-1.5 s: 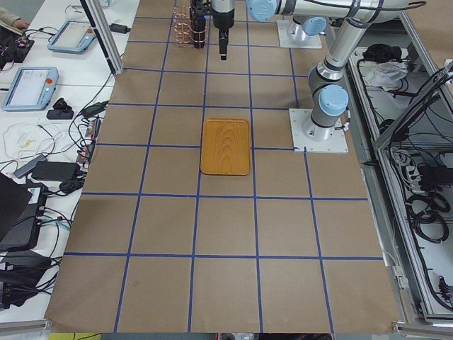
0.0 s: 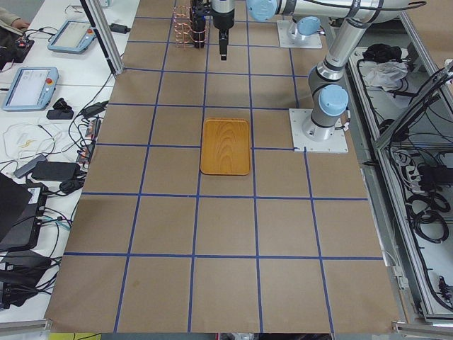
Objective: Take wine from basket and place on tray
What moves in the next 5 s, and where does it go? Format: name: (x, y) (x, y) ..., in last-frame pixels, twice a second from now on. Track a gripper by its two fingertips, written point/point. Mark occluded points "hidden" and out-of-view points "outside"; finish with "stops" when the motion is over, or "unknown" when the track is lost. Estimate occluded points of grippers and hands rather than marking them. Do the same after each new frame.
dark wine bottle: (197, 21) (197, 21) (197, 21) (197, 21) (197, 21) (197, 21) (198, 15) (202, 20) (208, 32) (214, 45) (220, 63)
robot's left gripper: (224, 61)/(225, 46) (225, 61)/(225, 47) (225, 62)/(226, 47) (225, 62)/(225, 48) (225, 62)/(226, 48) (225, 63)/(225, 48) (225, 62)/(226, 47) (225, 61)/(226, 47) (225, 63)/(226, 49) (225, 65)/(226, 52) (222, 72)/(223, 58)
robot's right gripper: outside outside (192, 0)/outside outside (196, 0)/outside outside outside outside outside (217, 23)/(219, 19) (220, 45)/(223, 41)

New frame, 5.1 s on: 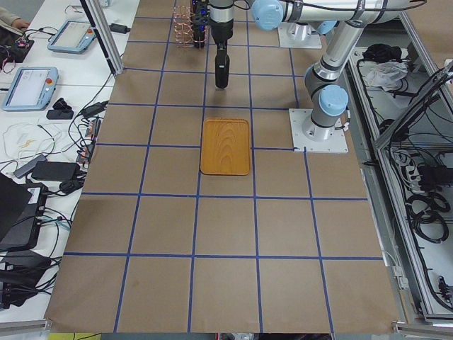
robot's left gripper: (222, 72)/(223, 58) (222, 72)/(223, 58) (222, 72)/(223, 59) (221, 72)/(223, 58) (221, 61)/(224, 48) (223, 47)/(226, 35) (224, 52)/(228, 39) (224, 57)/(227, 44) (223, 59)/(226, 49) (223, 60)/(225, 52) (222, 61)/(225, 55)
robot's right gripper: (222, 49)/(225, 45) (223, 52)/(227, 47) (216, 35)/(221, 25) outside outside stops

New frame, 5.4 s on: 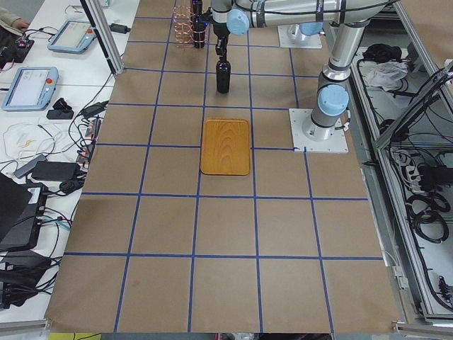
dark wine bottle: (223, 73) (217, 69) (213, 85) (213, 109) (218, 121) (224, 126) (223, 129) stops
robot's left gripper: (222, 60)/(224, 56) (217, 56)/(219, 51) (209, 68)/(212, 64) (209, 94)/(211, 89) (214, 109)/(216, 104) (220, 113)/(222, 107) (221, 113)/(224, 108) (220, 118)/(222, 113) (219, 117)/(221, 111) stops

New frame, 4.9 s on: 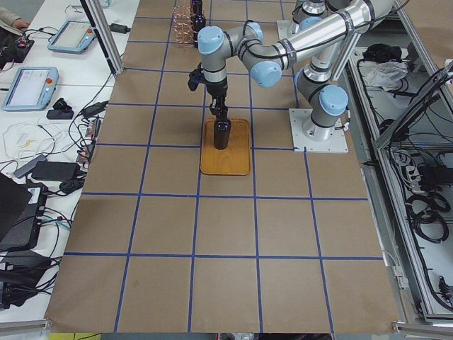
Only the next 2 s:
robot's left gripper: (220, 117)/(222, 111) (220, 114)/(224, 98) (221, 86)/(220, 71) (223, 67)/(222, 54) (226, 57)/(225, 43)

